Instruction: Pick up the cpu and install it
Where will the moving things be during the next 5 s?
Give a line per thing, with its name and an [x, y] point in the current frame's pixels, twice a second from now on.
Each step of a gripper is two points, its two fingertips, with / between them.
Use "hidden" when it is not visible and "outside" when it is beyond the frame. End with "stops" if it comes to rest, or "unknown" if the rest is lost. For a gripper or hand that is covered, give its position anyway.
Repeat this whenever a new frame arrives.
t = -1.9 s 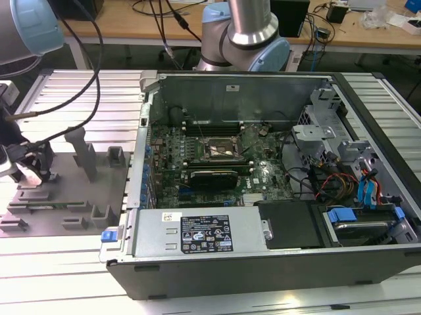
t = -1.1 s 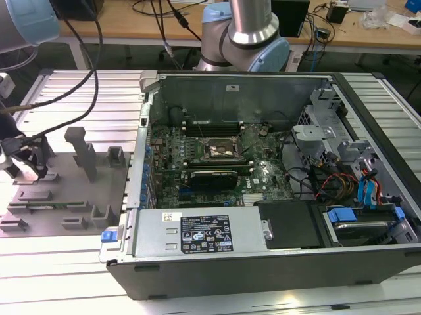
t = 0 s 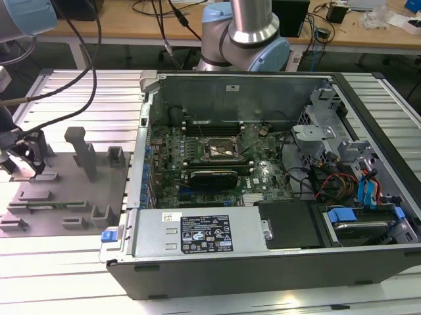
silver square CPU: [22, 171] [15, 159] [9, 150] [7, 145] [4, 139] [1, 131] hidden hidden hidden hidden hidden
gripper: [40, 171]/[16, 172] [38, 168]/[14, 169] [27, 150]/[1, 151] [24, 145]/outside [21, 139]/outside [16, 130]/outside [12, 123]/outside [8, 114]/outside [3, 105]/outside outside outside

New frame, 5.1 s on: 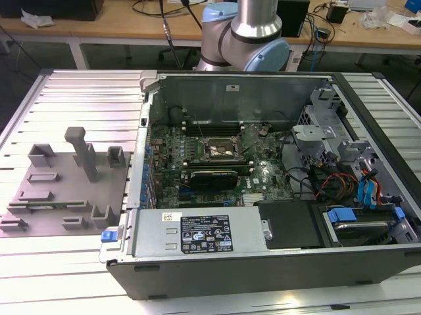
silver square CPU: hidden hidden hidden [0, 85] [6, 85] [14, 85] [23, 85] [30, 85] [43, 85] [55, 85] [67, 85]
gripper: outside outside [4, 88]/outside [14, 88]/outside [27, 88]/outside [36, 88]/[5, 89] [44, 88]/[13, 89] [54, 88]/[23, 89] [65, 88]/[35, 89] [76, 88]/[46, 89] [88, 88]/[58, 89]

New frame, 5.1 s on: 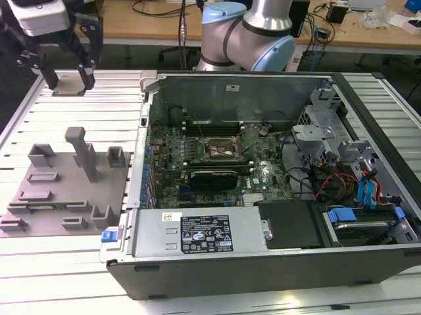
silver square CPU: [69, 85] [80, 85] [92, 85] [103, 85] [113, 85] [123, 85] [133, 85] [141, 85] [156, 85] [166, 85] [175, 85]
gripper: [91, 88]/[61, 89] [101, 88]/[71, 89] [110, 88]/[80, 89] [121, 89]/[91, 89] [133, 89]/[104, 89] [141, 89]/[112, 89] [151, 89]/[122, 89] [159, 89]/[130, 89] [170, 89]/[141, 89] [182, 89]/[154, 89] [192, 89]/[164, 89]

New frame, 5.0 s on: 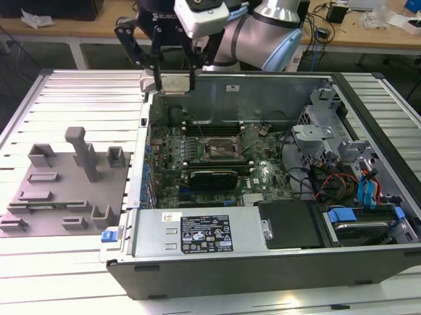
silver square CPU: [175, 85] [190, 85] [195, 86] [195, 90] [195, 96] [197, 100] [200, 103] [204, 107] [208, 110] [211, 113] [214, 113]
gripper: [192, 89]/[164, 89] [208, 89]/[179, 89] [209, 89]/[181, 90] [209, 94]/[181, 95] [209, 100]/[182, 100] [209, 105]/[182, 105] [209, 110]/[183, 111] [211, 113]/[186, 114] [216, 114]/[192, 115] [223, 115]/[199, 116] [227, 116]/[203, 116]

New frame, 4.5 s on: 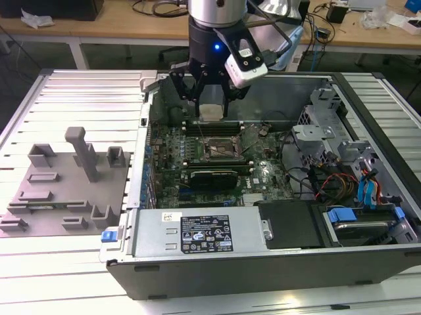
silver square CPU: [211, 113] [214, 113] [218, 114] [221, 115] stops
gripper: [223, 115]/[199, 116] [227, 116]/[203, 116] [230, 116]/[207, 116] [232, 117]/[210, 117] stops

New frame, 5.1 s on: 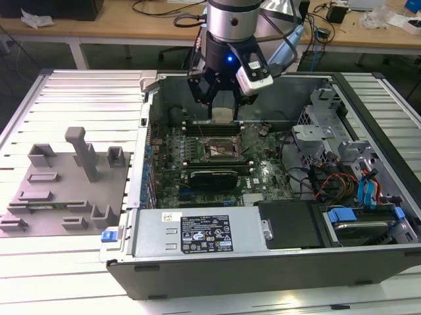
gripper: [233, 118]/[211, 118] [233, 119]/[212, 117] [233, 121]/[212, 116] [233, 122]/[213, 116] [233, 123]/[214, 115] [233, 124]/[215, 115] [232, 125]/[216, 115] [232, 126]/[217, 115] [231, 127]/[218, 115] stops

